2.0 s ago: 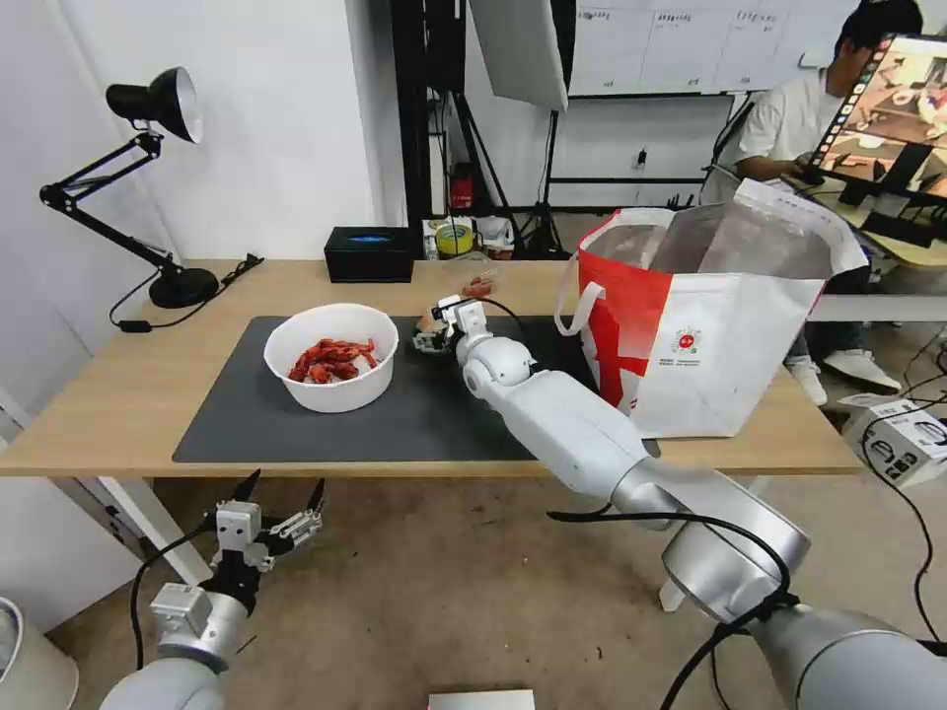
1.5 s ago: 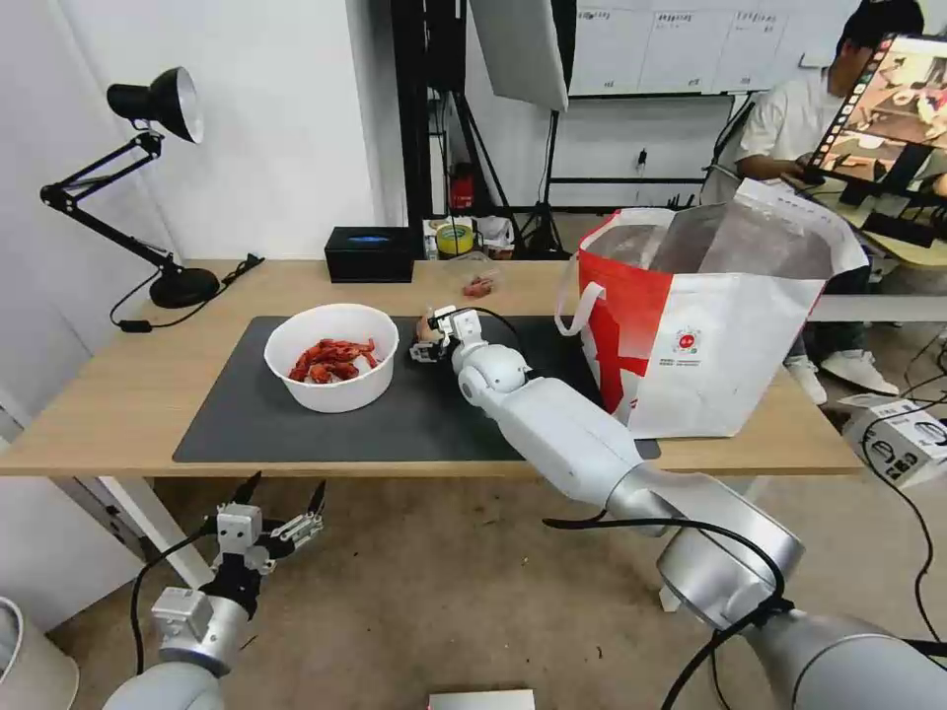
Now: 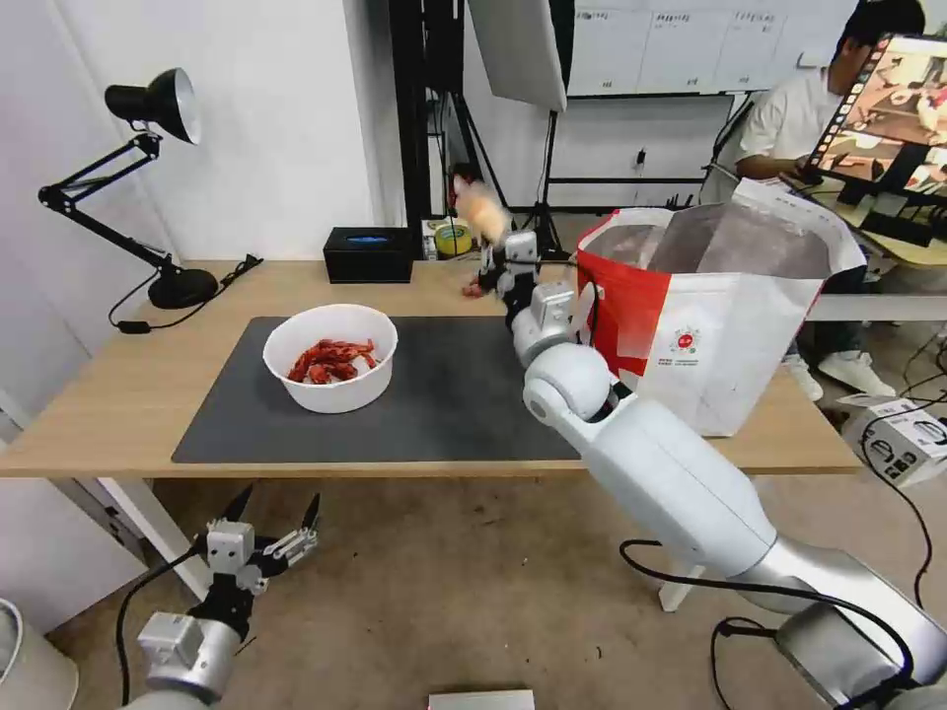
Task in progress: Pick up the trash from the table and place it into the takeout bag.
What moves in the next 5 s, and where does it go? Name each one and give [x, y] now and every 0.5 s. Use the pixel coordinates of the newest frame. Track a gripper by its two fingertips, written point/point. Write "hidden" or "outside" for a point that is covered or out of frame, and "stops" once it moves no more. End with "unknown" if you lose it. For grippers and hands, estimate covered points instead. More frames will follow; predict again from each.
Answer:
small clear container with orange food: [482, 212] [571, 186] [660, 161] [704, 160] [716, 172] hidden hidden hidden hidden hidden hidden
robot's right gripper: [489, 225]/[484, 226] [623, 132]/[618, 132] [691, 159]/[687, 159] [708, 191]/[703, 190] [742, 197]/[696, 191] [762, 198]/[681, 190] [758, 203]/[676, 195] [755, 198]/[673, 192] [679, 179]/[600, 188] [607, 255]/[540, 281] [584, 340]/[523, 371]

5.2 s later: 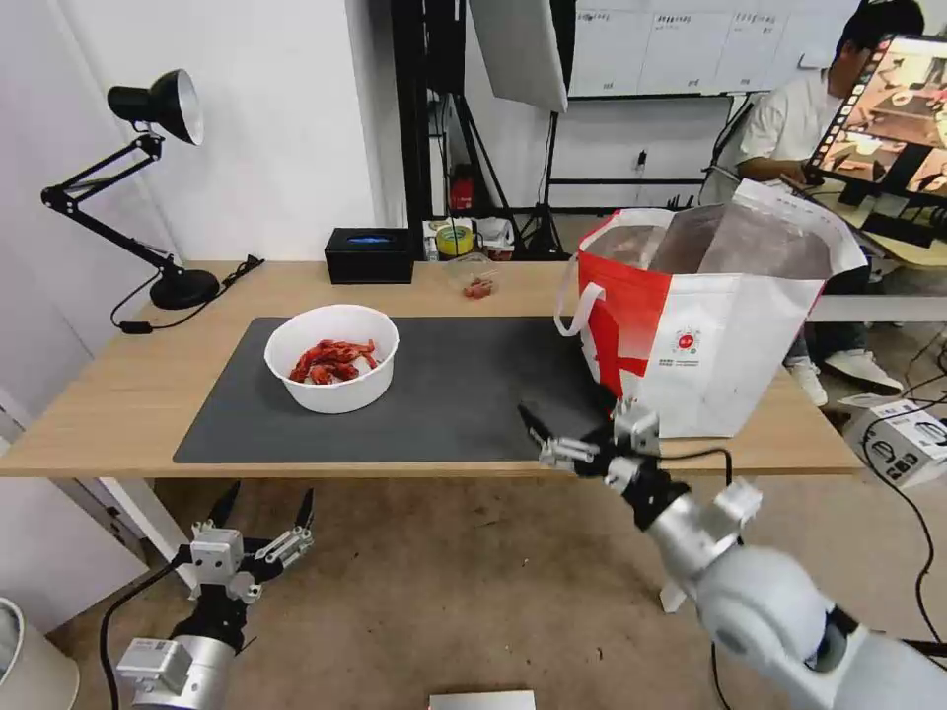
robot's left gripper: [235, 489]/[312, 493] [235, 492]/[312, 498] [230, 495]/[307, 500] [231, 498]/[308, 503] [231, 501]/[307, 505] [147, 394]/[230, 390] [201, 342]/[266, 333] [234, 341]/[290, 331] [253, 349]/[306, 340] [255, 356]/[308, 348] [273, 352]/[299, 349]
robot's right gripper: [582, 387]/[522, 418] [594, 414]/[532, 442] [603, 419]/[541, 445] [616, 429]/[552, 451] stops

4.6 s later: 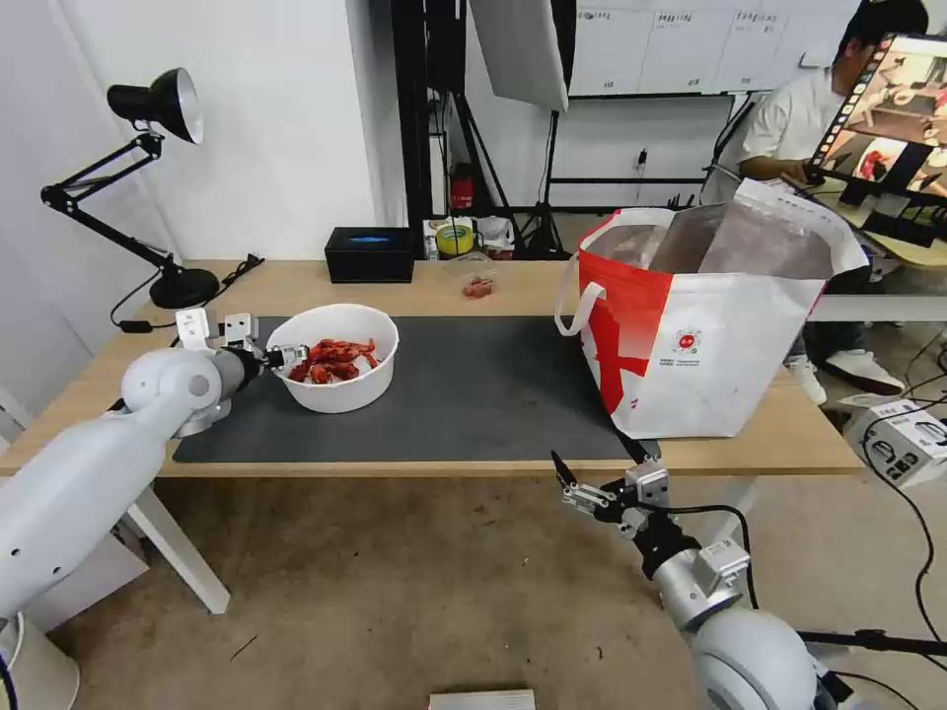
white bowl of crayfish shells: [331, 356] [332, 359] [333, 361] [401, 317] [498, 253] [595, 190] [637, 177] [642, 193] [653, 206] [665, 225] [675, 240]
robot's left gripper: [261, 354]/[309, 347] [275, 352]/[296, 350] [286, 350]/[286, 350] [323, 252]/[323, 252] [437, 111]/[437, 111] [543, 125]/[543, 125] [565, 142]/[566, 142] [581, 175]/[582, 175] [580, 156]/[581, 156] [611, 177]/[611, 177] [628, 191]/[651, 199]

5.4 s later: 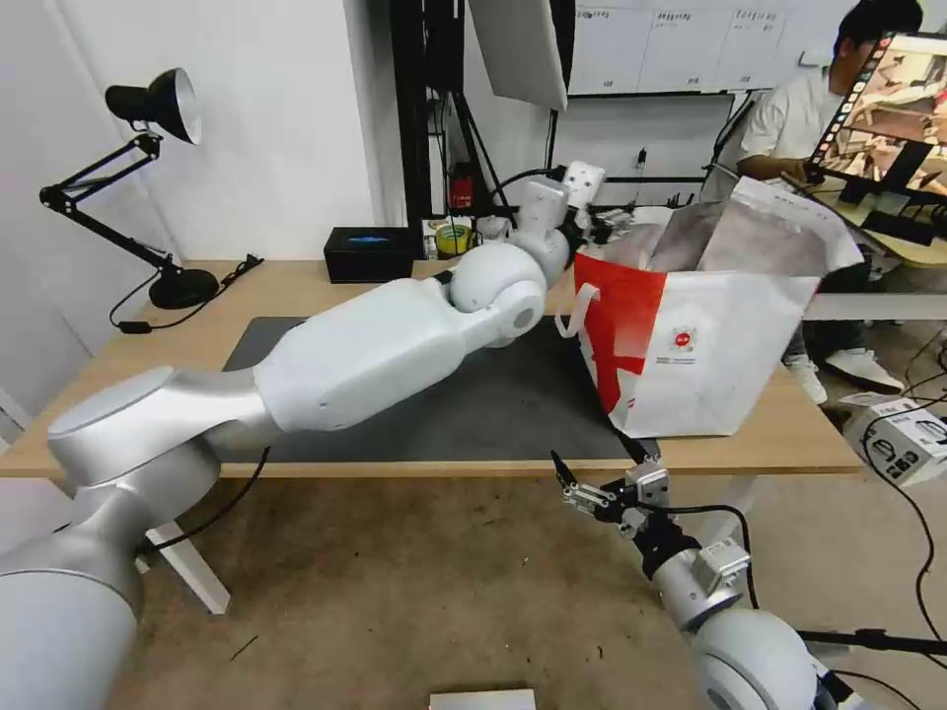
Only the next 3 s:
robot's left gripper: [581, 186]/[634, 204] [450, 228]/[512, 241] [310, 299]/[375, 312] [263, 360]/[331, 365] [224, 421]/[296, 421] [215, 447]/[288, 444] [222, 458]/[293, 456]

